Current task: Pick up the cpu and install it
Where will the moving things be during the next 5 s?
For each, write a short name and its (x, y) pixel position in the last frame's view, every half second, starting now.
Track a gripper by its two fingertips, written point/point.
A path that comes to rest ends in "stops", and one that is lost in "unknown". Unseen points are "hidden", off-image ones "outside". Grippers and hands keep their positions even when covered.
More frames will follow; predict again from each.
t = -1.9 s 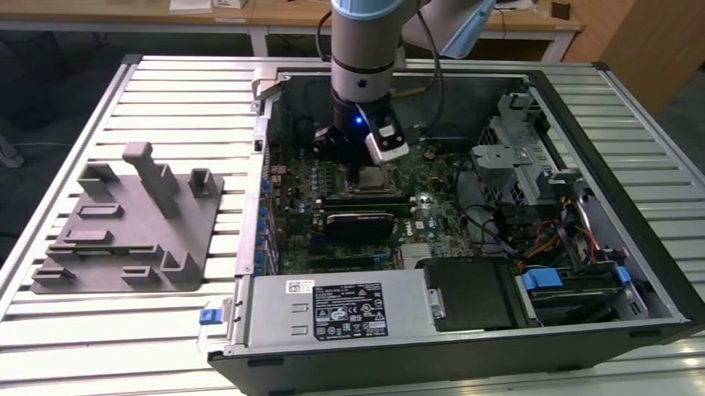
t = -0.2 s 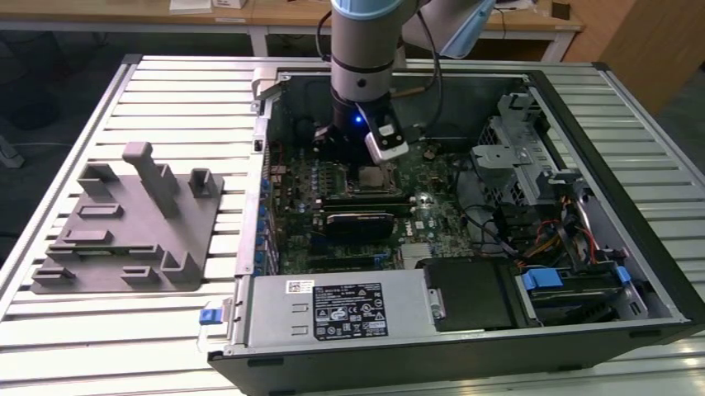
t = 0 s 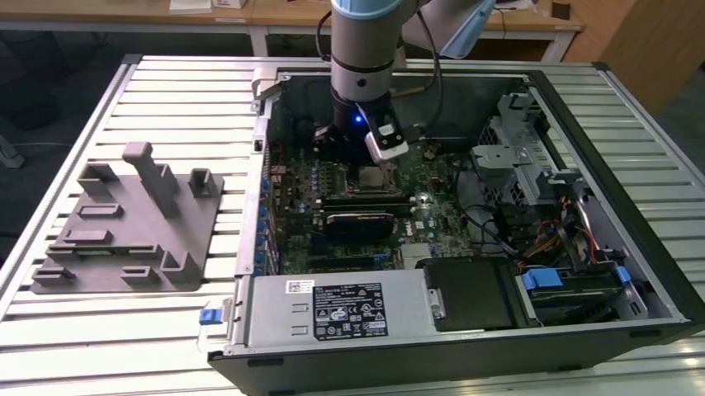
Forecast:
gripper: (352, 176)/(352, 176) (352, 176)/(352, 176) (351, 176)/(351, 176) (351, 176)/(350, 176) (351, 175)/(350, 175) (351, 172)/(350, 172) (351, 167)/(351, 167) (351, 164)/(351, 164) (352, 164)/(352, 164) (363, 164)/(362, 164) (371, 164)/(371, 164)

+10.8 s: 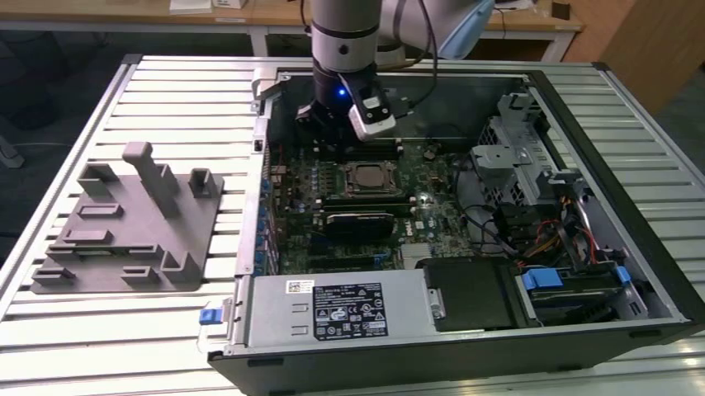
thin metal CPU socket lever: (336, 147) (336, 147) (336, 147) (336, 147) (336, 147) (336, 147) (336, 147) (340, 147) (346, 145) (357, 151) (363, 155)
gripper: (340, 160)/(340, 160) (333, 160)/(333, 160) (328, 159)/(328, 159) (325, 154)/(325, 154) (323, 149)/(323, 149) (321, 145)/(321, 145) (322, 145)/(321, 145) (327, 145)/(326, 145) (334, 145)/(334, 145) (342, 145)/(341, 144) (343, 145)/(342, 145)

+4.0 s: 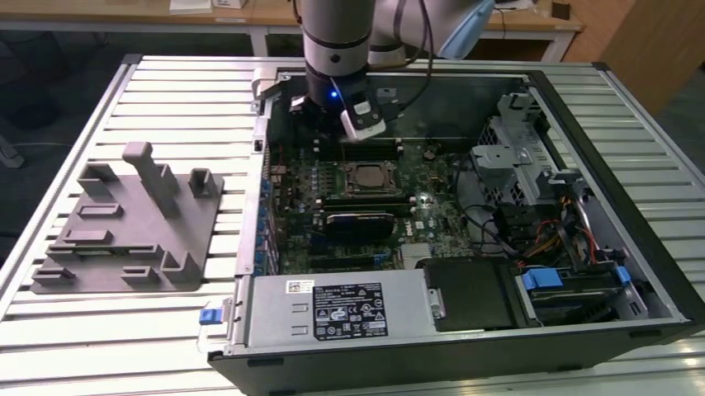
thin metal CPU socket lever: (346, 145) (357, 151) (363, 155) stops
gripper: (334, 145)/(334, 145) (342, 145)/(341, 144) (343, 145)/(342, 145) (344, 145)/(343, 145) (349, 147)/(348, 147) (351, 149)/(350, 149) (353, 151)/(352, 151) (356, 151)/(356, 151) (360, 152)/(360, 152) stops

